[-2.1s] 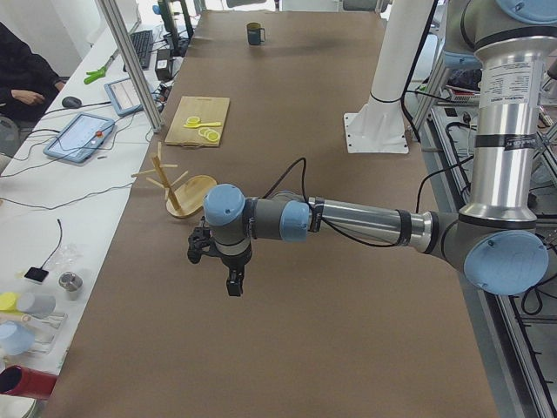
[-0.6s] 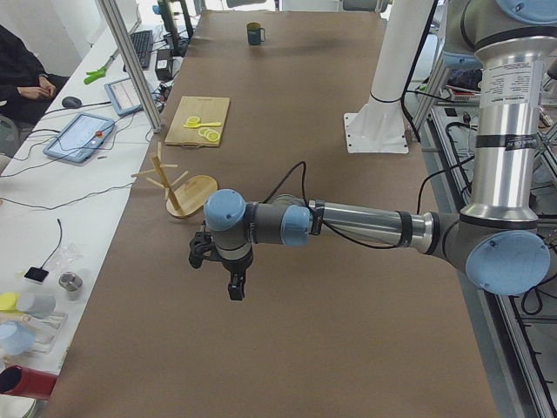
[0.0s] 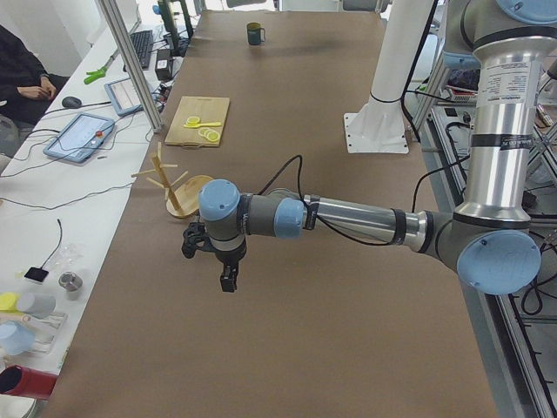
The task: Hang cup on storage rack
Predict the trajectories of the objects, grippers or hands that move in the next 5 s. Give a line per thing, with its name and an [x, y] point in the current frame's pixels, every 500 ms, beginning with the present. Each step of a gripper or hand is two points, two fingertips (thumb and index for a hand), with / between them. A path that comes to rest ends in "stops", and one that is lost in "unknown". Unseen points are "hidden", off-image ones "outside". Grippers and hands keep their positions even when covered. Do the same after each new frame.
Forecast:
human hand on the left: [45, 90]/[49, 95] [45, 90]/[49, 95] [45, 90]/[49, 96] [45, 91]/[49, 96] [45, 91]/[49, 96] [45, 91]/[49, 96] [45, 89]/[48, 94] [44, 85]/[47, 91] [43, 81]/[47, 87] [34, 62]/[37, 67] [19, 36]/[23, 40]
human hand on the right: [45, 89]/[50, 96] [45, 89]/[50, 95] [45, 89]/[50, 95] [44, 89]/[50, 95] [44, 89]/[50, 95] [44, 89]/[50, 95] [40, 86]/[45, 92] [30, 79]/[35, 84] [20, 72]/[24, 77] [13, 65]/[15, 70] [11, 60]/[8, 66]
robot's left gripper: [233, 288]/[239, 259] [221, 278]/[229, 250] [220, 282]/[228, 253] [215, 276]/[225, 247] [214, 273]/[224, 245] [214, 272]/[223, 244] [213, 269]/[221, 241] [217, 262]/[225, 234] stops
robot's right gripper: [275, 10]/[276, 3] [273, 11]/[274, 5] [269, 14]/[269, 7] [263, 18]/[262, 12] [252, 20]/[252, 14] [246, 24]/[248, 18] [251, 26]/[253, 19] [257, 26]/[260, 20] [253, 26]/[256, 19] [253, 27]/[256, 20] [254, 27]/[255, 24]

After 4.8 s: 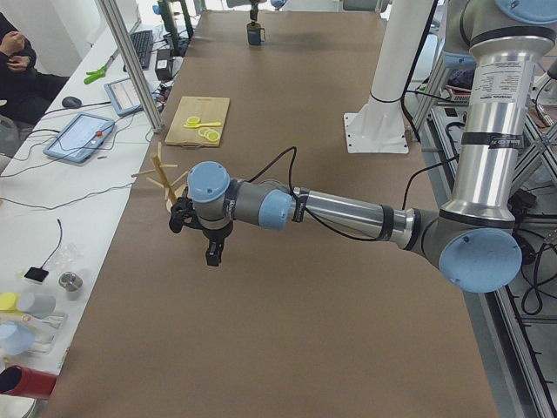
dark teal mug: [254, 34] [254, 34] [251, 33] [246, 29] [242, 34] [239, 43] [239, 53] [253, 70] [256, 87] [257, 102] [259, 110]
human hand on the left: [20, 35]/[24, 38] [17, 40]/[21, 44] [21, 50]/[24, 56] [37, 71]/[40, 79] [43, 79]/[45, 87] [44, 81]/[46, 89] [42, 80]/[45, 88] [32, 66]/[37, 73] [30, 63]/[34, 69] [33, 66]/[37, 71] [29, 62]/[32, 67]
human hand on the right: [11, 59]/[9, 65] [9, 62]/[7, 69] [7, 63]/[7, 71] [4, 62]/[10, 69] [5, 66]/[12, 73] [8, 71]/[15, 78] [11, 74]/[15, 81] [10, 65]/[7, 70] [26, 66]/[31, 71] [45, 78]/[51, 83] [43, 78]/[50, 81]
robot's right gripper: [254, 27]/[256, 23] [253, 27]/[254, 25] [252, 27]/[252, 26] [248, 23]/[248, 23] [240, 20]/[240, 20] [236, 28]/[236, 28] [241, 46]/[242, 46] [255, 62]/[256, 61] [263, 82]/[263, 82] [263, 98]/[264, 97] [261, 101]/[262, 101]

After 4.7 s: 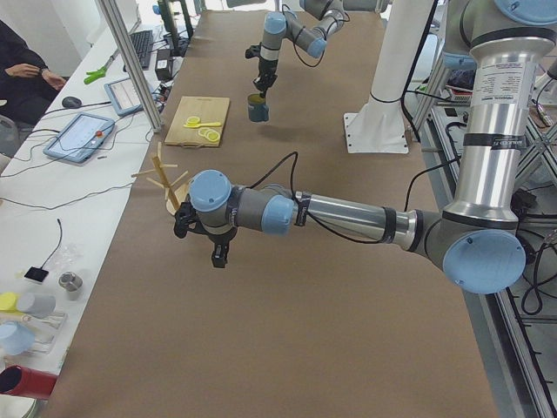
dark teal mug: [258, 108] [260, 112] [263, 116] [265, 120] [267, 122] [267, 123] [267, 123] hidden hidden hidden [267, 123]
human hand on the left: [35, 67]/[38, 72] [24, 59]/[29, 64] [14, 52]/[19, 56] [14, 51]/[19, 56] [23, 57]/[28, 64] [26, 66]/[30, 72] [29, 75]/[31, 80] [33, 82]/[36, 87] [38, 89]/[42, 95] stops
human hand on the right: [52, 83]/[59, 88] [36, 74]/[43, 77] [20, 66]/[28, 66] [22, 67]/[30, 68] [42, 78]/[50, 83] [43, 84]/[49, 90] [40, 90]/[44, 96] stops
robot's left gripper: [223, 261]/[230, 232] [223, 261]/[230, 232] [224, 261]/[230, 232] [223, 261]/[229, 232] [222, 260]/[228, 231] [221, 259]/[227, 229] [212, 233]/[214, 204] [211, 181]/[215, 156] [229, 151]/[233, 130] [246, 129]/[253, 111] [267, 127]/[274, 111]
robot's right gripper: [261, 100]/[262, 99] [264, 104]/[264, 104] [267, 109]/[268, 109] [269, 112]/[270, 111] [268, 114]/[273, 111] [261, 108]/[274, 102] [250, 86]/[263, 81] [234, 58]/[247, 52] [231, 41]/[241, 34] stops

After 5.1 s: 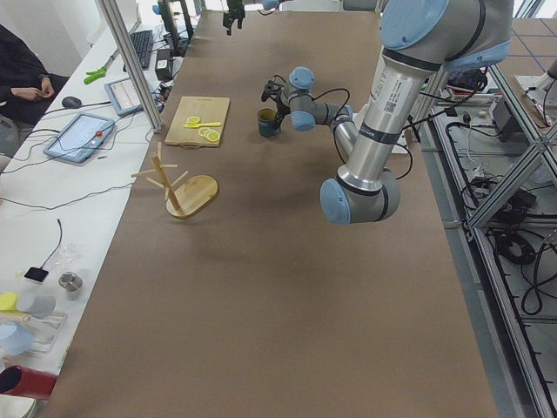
robot's left gripper: [272, 128]/[279, 112] [283, 129]/[291, 114] [285, 133]/[293, 119] [285, 135]/[293, 123] [284, 135]/[293, 123] [283, 136]/[291, 123] [283, 135]/[291, 123] [283, 134]/[290, 124] [282, 133]/[288, 124] [279, 132]/[285, 124] [276, 132]/[281, 124]

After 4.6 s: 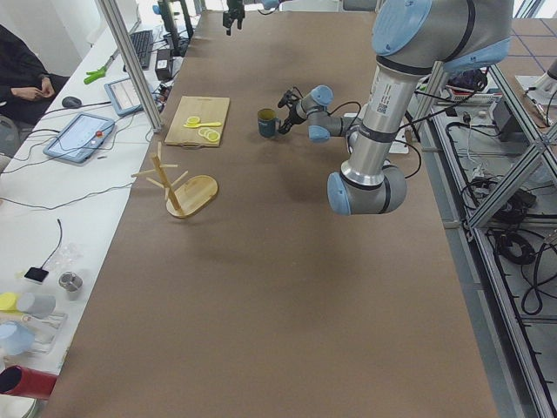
dark teal mug: [267, 123] [266, 121] [265, 120] [265, 118] [256, 109] [241, 105] [222, 105] [212, 119] [204, 131] [196, 128] [188, 123]
robot's left gripper: [279, 132]/[285, 123] [276, 132]/[281, 125] [276, 130]/[278, 127] [275, 126]/[277, 123] [269, 114]/[271, 111] [254, 109]/[256, 105] [236, 108]/[237, 103] [233, 119]/[233, 114] [220, 126]/[219, 120] [211, 116]/[210, 111] [202, 109]/[201, 104]

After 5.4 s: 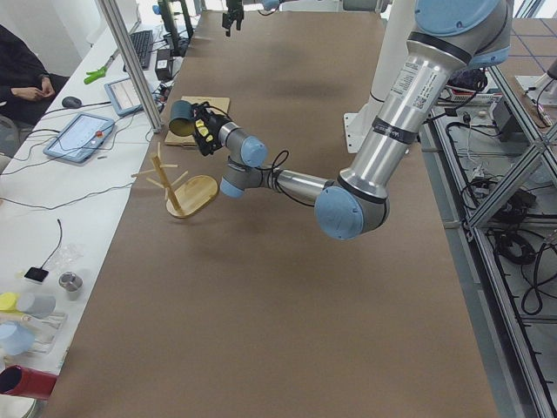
dark teal mug: [182, 118] [178, 120] [174, 122] [170, 123] [166, 125] [162, 127] [158, 130] [155, 133] [157, 135] [158, 138] [160, 139]
robot's left gripper: [197, 111]/[195, 106] [193, 105]/[191, 101] [188, 113]/[186, 109] [184, 117]/[182, 112] [179, 116]/[177, 112] [174, 118]/[171, 114] [169, 121]/[167, 117] [168, 123]/[165, 118] [169, 125]/[166, 121] [172, 127]/[169, 123] [175, 129]/[173, 125]

